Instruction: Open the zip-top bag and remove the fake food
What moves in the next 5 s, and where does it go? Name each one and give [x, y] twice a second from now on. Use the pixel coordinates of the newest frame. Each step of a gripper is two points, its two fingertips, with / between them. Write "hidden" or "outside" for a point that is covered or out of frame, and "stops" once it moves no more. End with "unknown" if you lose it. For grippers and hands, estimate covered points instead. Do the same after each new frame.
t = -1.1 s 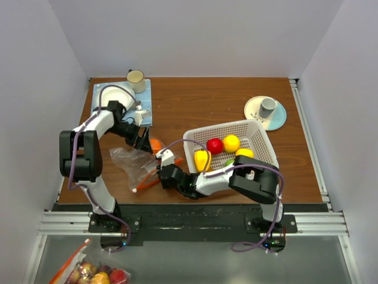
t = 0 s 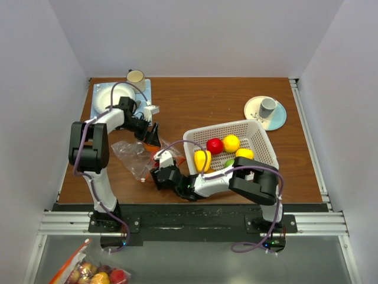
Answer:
clear zip-top bag with orange zipper: [145, 159] [144, 160] [142, 158] [141, 160] [141, 164] [143, 173] stops
fake orange: [152, 147] [150, 149] [154, 146] [152, 148] [149, 151] [147, 160] [149, 159] [149, 159] [149, 159] [152, 159] hidden
small red fake fruit: [157, 163] [151, 162] hidden hidden [174, 150] hidden [226, 160] [225, 162] [224, 165] stops
robot's left gripper: [151, 140]/[160, 146] [150, 142]/[158, 149] [149, 144]/[158, 152] [149, 147]/[157, 155] [148, 147]/[157, 154] [146, 153]/[155, 158] [132, 147]/[141, 150] [133, 147]/[142, 150] [133, 143]/[145, 149] [138, 147]/[150, 155] [141, 149]/[152, 158]
robot's right gripper: [155, 177]/[166, 170] [152, 169]/[163, 161] [143, 165]/[155, 156] [141, 163]/[152, 157] [158, 159]/[170, 152] [204, 139]/[219, 138] [188, 149]/[207, 143] [162, 182]/[162, 182] [152, 183]/[152, 183] [147, 172]/[162, 161] [143, 170]/[156, 161]

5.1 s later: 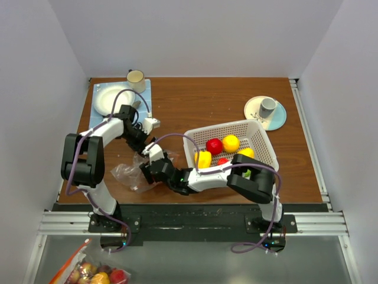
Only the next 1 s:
robot's left gripper: [141, 149]/[152, 158] [135, 148]/[147, 158] [128, 137]/[142, 146]
robot's right gripper: [146, 172]/[158, 163] [156, 171]/[169, 163] [194, 148]/[210, 143]

